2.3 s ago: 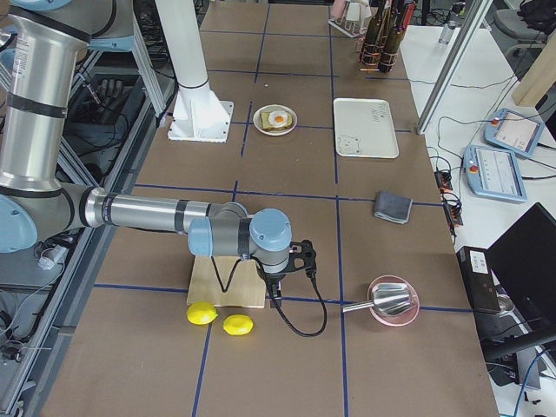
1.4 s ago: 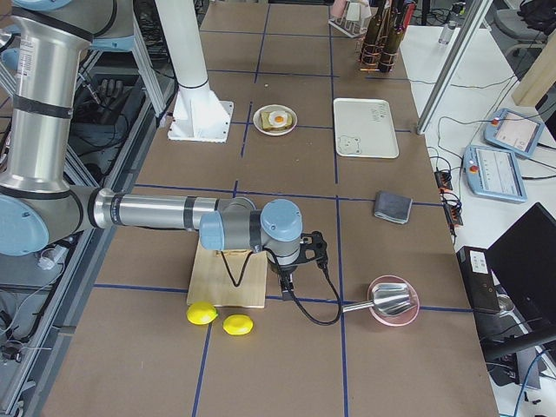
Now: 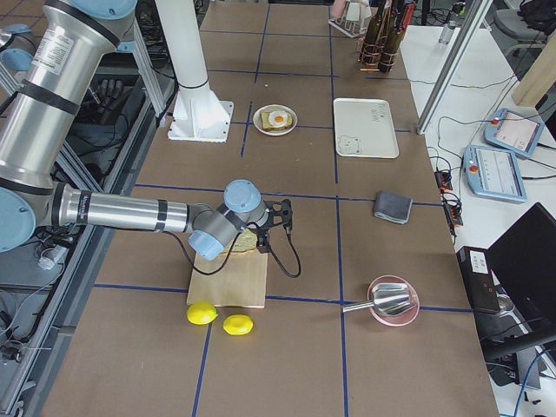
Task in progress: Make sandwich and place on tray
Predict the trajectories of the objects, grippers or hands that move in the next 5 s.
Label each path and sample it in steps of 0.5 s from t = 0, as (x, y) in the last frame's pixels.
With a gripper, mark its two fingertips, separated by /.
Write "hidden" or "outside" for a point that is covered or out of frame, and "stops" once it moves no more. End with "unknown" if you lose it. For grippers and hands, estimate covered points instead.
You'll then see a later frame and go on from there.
plain bread slice: (237, 241) (237, 241) (237, 241) (237, 241) (237, 241) hidden hidden hidden (275, 110) stops
robot's right gripper: (267, 221)/(268, 246) (254, 234)/(255, 256) (249, 241)/(251, 260) (248, 243)/(249, 256) (249, 248)/(249, 250) (248, 239)/(249, 240) (263, 205)/(264, 206) (291, 153)/(291, 154) (295, 114)/(295, 115) (283, 110)/(283, 111) (282, 117)/(282, 118)

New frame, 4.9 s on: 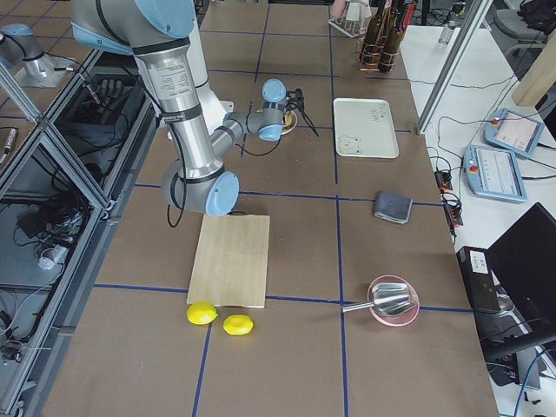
robot's left gripper: outside outside outside outside outside outside (323, 22)/(315, 26) (301, 60)/(298, 64) (285, 93)/(285, 97) (279, 105)/(279, 107) (276, 109)/(276, 111)
robot's right gripper: (282, 116)/(282, 117) (282, 121)/(283, 123) (293, 113)/(295, 128) (312, 128)/(316, 147) (311, 196)/(321, 218) (278, 263)/(281, 293) (271, 273)/(273, 304) (269, 272)/(270, 304) (269, 274)/(270, 305) stops

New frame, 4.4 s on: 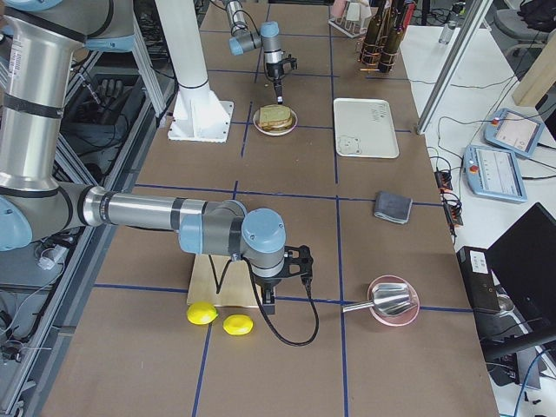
plain bread slice: (275, 114) (275, 115) (275, 116) (292, 112) (314, 108) (335, 103) (358, 109) (366, 114) (368, 118) stops
round white plate: (275, 121) (275, 122) (275, 122) (292, 119) (313, 114) (334, 109) (358, 115) (366, 120) (367, 123) stops
bread slice with egg topping: (276, 121) (276, 122) (276, 123) (294, 119) (315, 114) (336, 110) (359, 115) (367, 120) (368, 124) stops
robot's left gripper: (280, 103)/(280, 106) (276, 108)/(276, 110) (275, 111)/(275, 112) (278, 110)/(278, 110) (290, 103)/(291, 103) (323, 98)/(323, 98) (350, 102)/(350, 102) (358, 109)/(359, 109) (366, 98)/(368, 100) (362, 70)/(363, 76) (348, 36)/(345, 44)
robot's right gripper: (269, 275)/(270, 307) (268, 276)/(269, 308) (268, 278)/(268, 310) (269, 278)/(270, 310) (269, 282)/(270, 313) (269, 283)/(270, 315) (268, 285)/(269, 317) (269, 288)/(269, 320) stops

